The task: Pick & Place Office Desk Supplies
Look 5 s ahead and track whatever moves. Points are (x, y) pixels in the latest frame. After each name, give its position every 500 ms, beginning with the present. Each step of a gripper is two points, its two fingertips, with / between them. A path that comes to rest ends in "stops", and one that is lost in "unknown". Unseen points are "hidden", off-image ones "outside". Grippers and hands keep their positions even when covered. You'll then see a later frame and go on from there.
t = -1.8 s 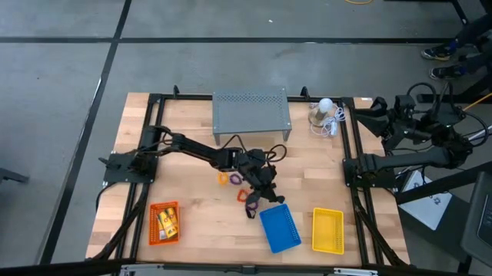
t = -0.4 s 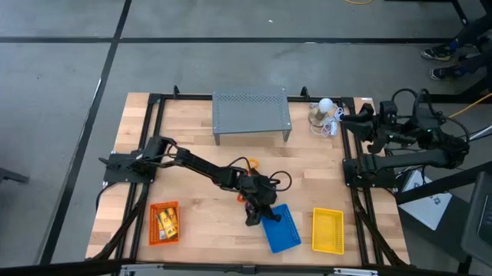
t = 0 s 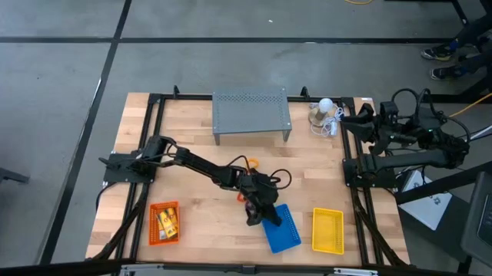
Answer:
robot's left gripper: (276, 219)/(274, 224) (285, 203)/(282, 211) (270, 138)/(270, 146) (207, 99)/(210, 108) (201, 115)/(204, 121) (198, 120)/(202, 126) stops
robot's right gripper: (342, 125)/(340, 119) (347, 123)/(344, 117) (309, 117)/(307, 110) (271, 128)/(271, 124) (263, 134)/(261, 128) (258, 137)/(258, 132) (266, 159)/(267, 153) (270, 186)/(270, 179) (271, 194)/(271, 185) (270, 193)/(270, 181) (268, 189)/(269, 179)

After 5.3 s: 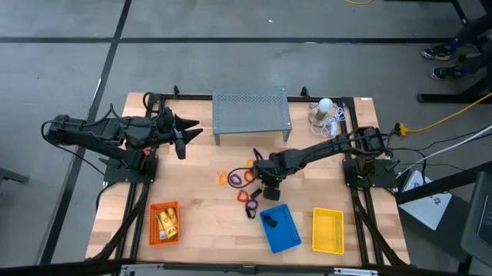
black hair tie: hidden hidden (275, 205) hidden hidden hidden hidden (286, 235) (284, 241) stops
robot's right gripper: (268, 184)/(268, 182) (253, 184)/(253, 184) (275, 209)/(275, 209) (283, 219)/(283, 219) (282, 220)/(283, 217) (279, 226)/(283, 215) (274, 225)/(277, 214) (274, 221)/(275, 214) (258, 183)/(264, 178) (258, 184)/(264, 180) (256, 175)/(263, 171)

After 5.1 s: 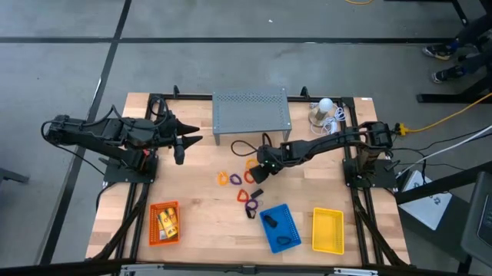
robot's right gripper: (256, 175)/(263, 171) (252, 178)/(258, 175) (255, 176)/(255, 175) (247, 168)/(247, 168) (270, 220)/(270, 220) (278, 228)/(278, 228) (276, 235)/(281, 227) (273, 231)/(277, 221) (258, 201)/(262, 190) (262, 195)/(263, 182) (253, 200)/(253, 187)

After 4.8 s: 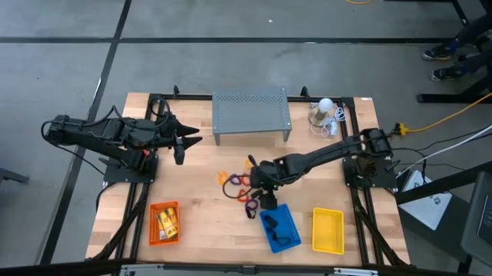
black hair tie: (256, 193) (256, 193) hidden hidden (258, 182) hidden hidden hidden hidden hidden hidden
robot's left gripper: (199, 131)/(202, 137) (199, 131)/(201, 138) (198, 131)/(201, 137) (198, 130)/(201, 137) (198, 130)/(201, 137) (206, 145)/(208, 152) (232, 178)/(232, 185) (239, 182)/(239, 189) (239, 191)/(237, 198) (249, 202)/(247, 210) (249, 207)/(247, 214)
robot's right gripper: (258, 199)/(258, 186) (259, 201)/(259, 189) (258, 194)/(258, 184) (258, 191)/(258, 191) (262, 190)/(262, 190) (279, 219)/(279, 219) (278, 218)/(279, 216) (280, 225)/(282, 217) (279, 226)/(282, 213) (278, 223)/(282, 210) (273, 217)/(279, 205)

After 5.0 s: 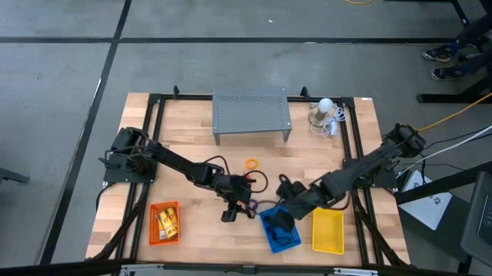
black hair tie: (250, 212) (250, 212) (250, 212) (250, 212) (251, 211) (261, 208) (275, 204) (276, 213) (277, 223) (278, 232) (278, 233)
robot's left gripper: (249, 207)/(247, 214) (249, 205)/(247, 212) (252, 206)/(250, 213) (251, 209)/(249, 214) (256, 211)/(256, 212) (261, 205)/(261, 205) (279, 204)/(279, 204) (285, 219)/(285, 219) (282, 223)/(280, 228) (285, 214)/(282, 219) (276, 151)/(275, 158)
robot's right gripper: (273, 217)/(279, 205) (285, 195)/(292, 185) (283, 197)/(291, 187) (284, 196)/(291, 186) (284, 196)/(291, 186) (283, 185)/(291, 176) (291, 168)/(298, 160) (298, 163)/(305, 154) (299, 164)/(306, 155) (298, 165)/(305, 156) (292, 160)/(300, 153)

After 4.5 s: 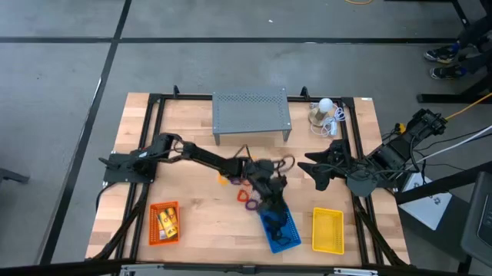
robot's left gripper: (285, 214)/(282, 219) (276, 151)/(275, 158) (237, 110)/(239, 118) (211, 128)/(214, 133) (205, 155)/(206, 159) (203, 168)/(204, 172) stops
robot's right gripper: (298, 165)/(305, 156) (292, 160)/(300, 153) (256, 149)/(261, 137) (253, 149)/(258, 137) (249, 166)/(256, 156) (248, 168)/(257, 158) (251, 171)/(257, 162) (250, 173)/(256, 165) (251, 170)/(254, 166) (246, 176)/(247, 176) (245, 175)/(250, 167)

